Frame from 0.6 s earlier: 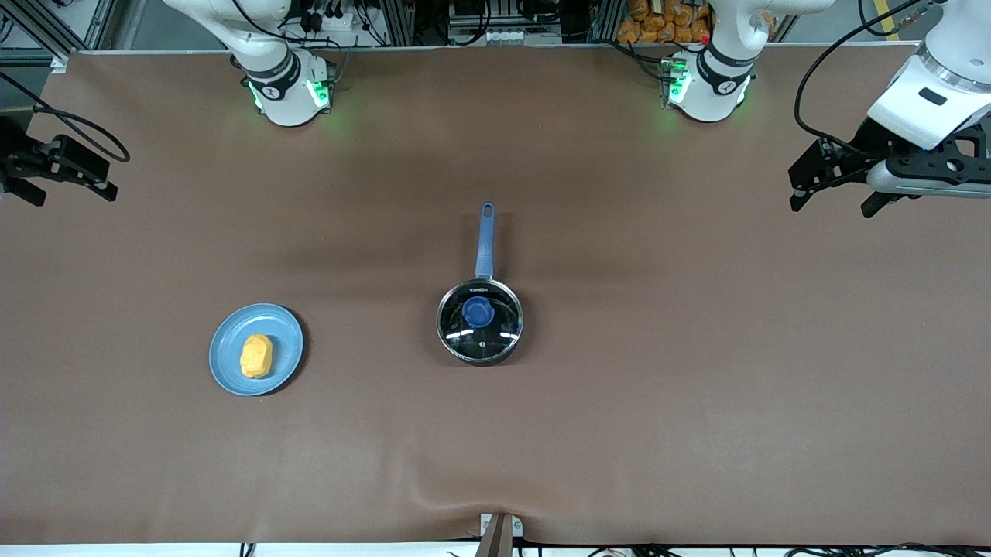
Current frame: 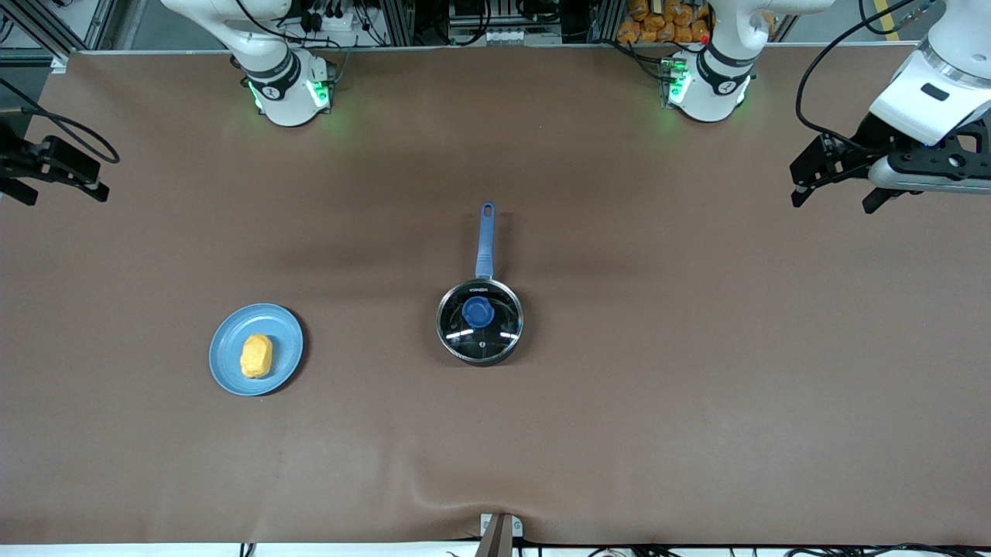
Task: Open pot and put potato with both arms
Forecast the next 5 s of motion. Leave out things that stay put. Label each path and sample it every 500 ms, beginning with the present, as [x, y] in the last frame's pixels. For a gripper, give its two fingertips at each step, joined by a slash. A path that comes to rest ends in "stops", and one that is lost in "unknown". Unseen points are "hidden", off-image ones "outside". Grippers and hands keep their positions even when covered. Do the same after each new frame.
yellow potato: [257, 356] [257, 356] [257, 356] [257, 356] [257, 356] [257, 356] [257, 356] [259, 356] [280, 348] [318, 334] [333, 331]
glass lid with blue knob: [480, 320] [480, 320] [480, 320] [480, 320] [480, 320] [480, 320] [480, 320] [480, 320] [482, 321] [485, 322] [500, 317]
robot's left gripper: [796, 204]/[862, 209] [796, 204]/[861, 209] [794, 203]/[859, 208] [711, 211]/[774, 225] [554, 255]/[607, 265] [473, 307]/[520, 307] [466, 319]/[510, 316] [454, 315]/[498, 312] [454, 318]/[497, 315] [462, 323]/[489, 322] [479, 317]/[507, 315]
robot's right gripper: [41, 200]/[106, 197] [42, 200]/[106, 197] [85, 241]/[145, 236] [152, 308]/[202, 303] [207, 348]/[250, 346] [226, 363]/[266, 362] [236, 362]/[274, 362] [247, 362]/[270, 363] [262, 355]/[286, 358] [309, 339]/[332, 345] [324, 337]/[348, 341]

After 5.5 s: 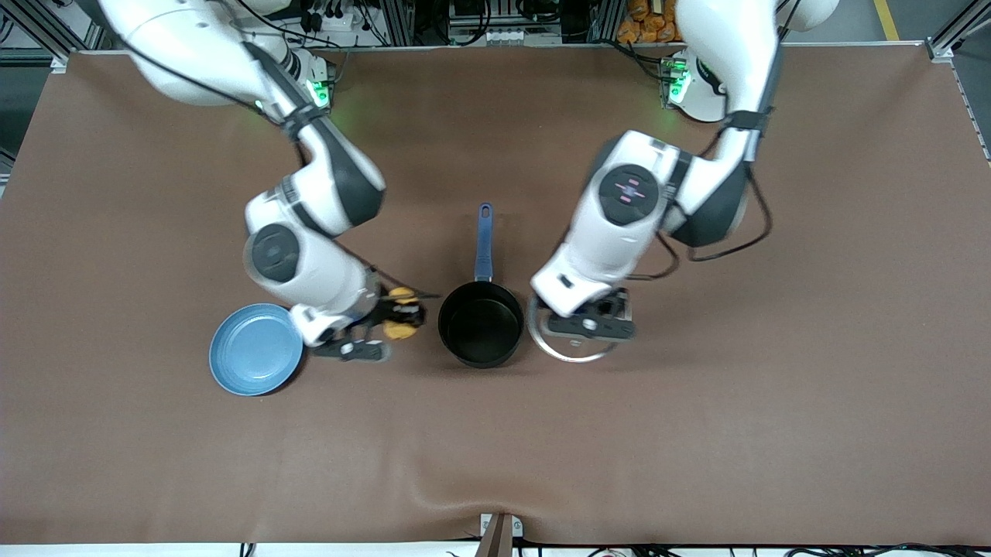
yellow potato: [399, 314] [435, 323] [471, 332] [485, 336] stops
glass lid with blue knob: [574, 319] [626, 314] [678, 310] [701, 308] [695, 312] stops
robot's left gripper: [553, 314]/[584, 317] [646, 316]/[677, 324] [680, 306]/[708, 313] [685, 301]/[712, 307] [685, 306]/[716, 313] [681, 309]/[725, 320] [704, 286]/[755, 302] [763, 235]/[828, 251] [796, 219]/[867, 231] stops
robot's right gripper: [389, 321]/[415, 323] [448, 328]/[474, 327] [473, 336]/[497, 336] [473, 341]/[496, 341] [465, 342]/[502, 343] [443, 329]/[488, 332] [334, 322]/[386, 331] [180, 298]/[240, 306] [97, 261]/[160, 265] [41, 230]/[108, 232] [33, 209]/[99, 207]

